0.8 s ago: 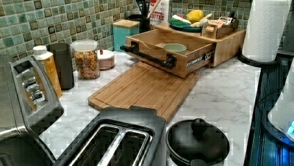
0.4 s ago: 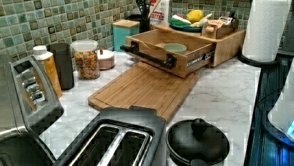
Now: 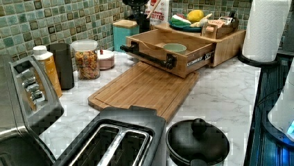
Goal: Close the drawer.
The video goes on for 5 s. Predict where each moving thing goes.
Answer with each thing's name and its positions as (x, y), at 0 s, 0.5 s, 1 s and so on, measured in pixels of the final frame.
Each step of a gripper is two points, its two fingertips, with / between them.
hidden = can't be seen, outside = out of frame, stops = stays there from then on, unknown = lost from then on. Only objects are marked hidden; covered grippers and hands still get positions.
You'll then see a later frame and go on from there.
wooden drawer with black handle: (169, 52) (169, 52) (169, 52) (169, 52) (170, 52) (170, 51) (171, 51) (176, 49) (186, 44) (195, 41) (195, 41)
light green bowl: (175, 50) (175, 50) (175, 50) (175, 50) (175, 50) (175, 50) (176, 49) (181, 48) hidden hidden hidden
black robot gripper: (137, 22)/(140, 22) (133, 37)/(136, 37) (132, 50)/(135, 50) (136, 61)/(138, 62) (139, 64)/(141, 64) (141, 66)/(144, 66) (142, 64)/(145, 65) (147, 60)/(150, 60) (160, 54)/(163, 55) (172, 50)/(174, 50) (172, 50)/(175, 50)

